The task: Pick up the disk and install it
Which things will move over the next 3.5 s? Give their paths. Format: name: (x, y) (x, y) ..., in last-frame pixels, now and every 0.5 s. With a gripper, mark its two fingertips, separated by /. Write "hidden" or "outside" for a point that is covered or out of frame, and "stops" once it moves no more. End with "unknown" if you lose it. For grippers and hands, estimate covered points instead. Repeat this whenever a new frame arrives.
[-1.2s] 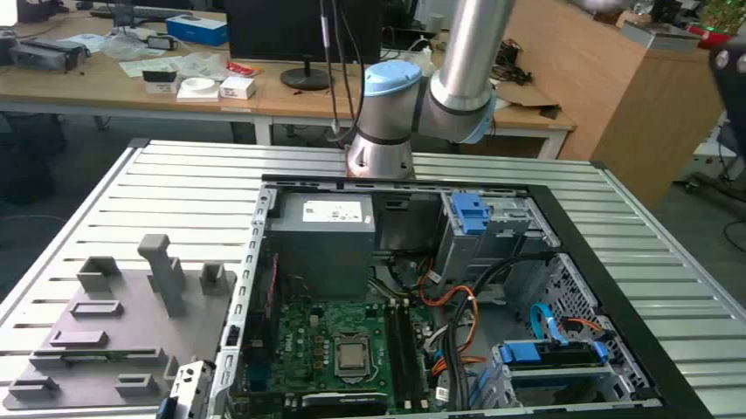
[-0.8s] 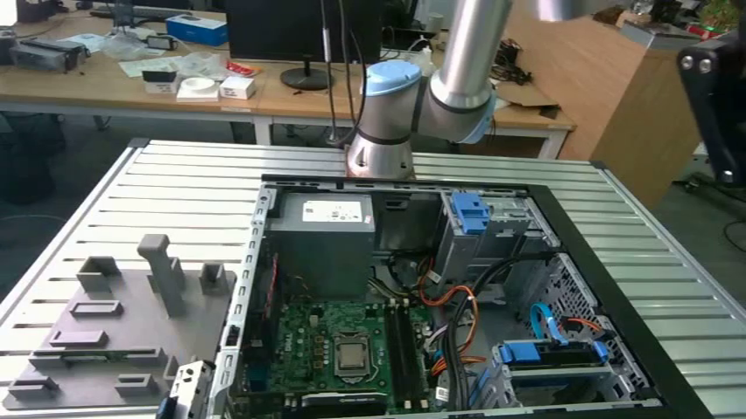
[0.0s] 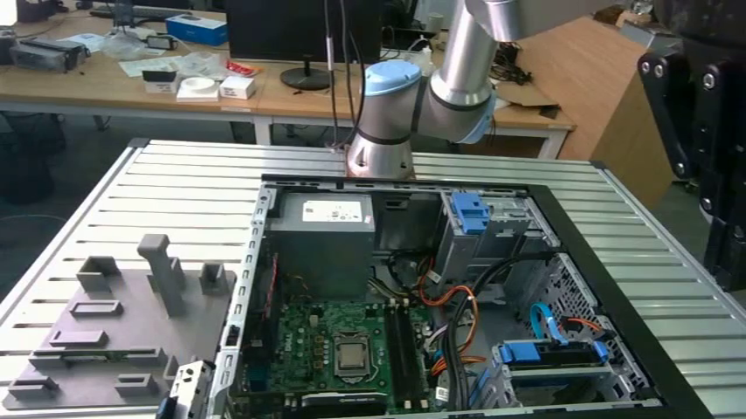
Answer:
black robot gripper: (719, 283)/(735, 289) (705, 278)/(722, 285) (690, 273)/(708, 282) (678, 270)/(696, 279) (667, 268)/(685, 278) (654, 271)/(672, 282) (630, 275)/(646, 288) (608, 278)/(624, 293)

